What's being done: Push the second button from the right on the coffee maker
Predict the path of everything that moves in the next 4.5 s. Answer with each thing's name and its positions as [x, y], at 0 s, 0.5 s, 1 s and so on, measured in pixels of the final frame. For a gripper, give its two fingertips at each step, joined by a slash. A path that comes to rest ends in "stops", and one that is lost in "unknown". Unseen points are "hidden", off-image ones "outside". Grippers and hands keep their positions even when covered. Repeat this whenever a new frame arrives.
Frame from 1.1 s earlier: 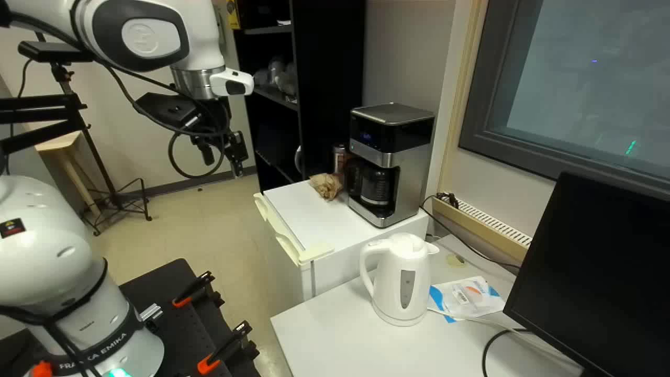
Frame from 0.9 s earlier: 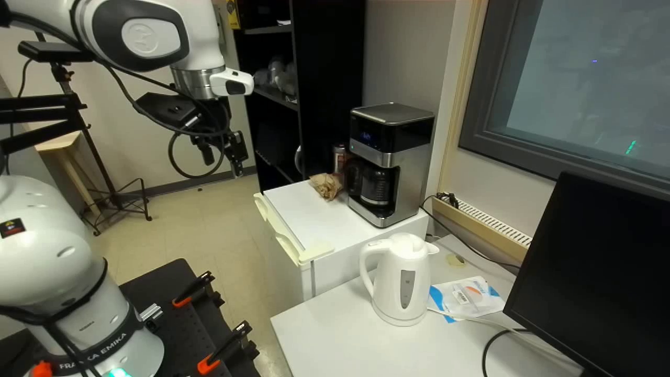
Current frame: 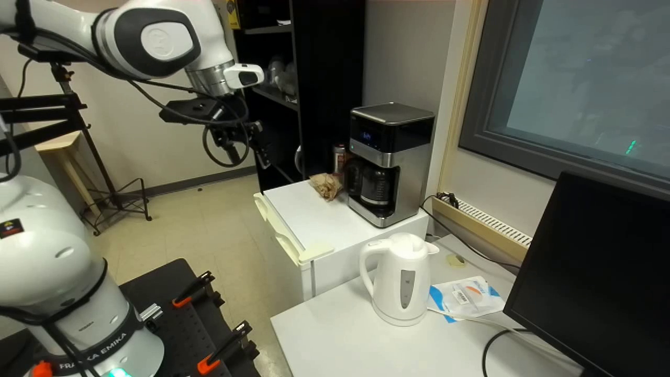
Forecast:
gripper: [267, 166]/[240, 163] [300, 154]/[279, 160] [323, 153]/[318, 155] [338, 150]/[337, 150] [352, 144]/[351, 145] [360, 148]/[360, 149] [369, 151]/[368, 152] [375, 153]/[374, 154] [374, 152]/[373, 153] [356, 152]/[356, 152]

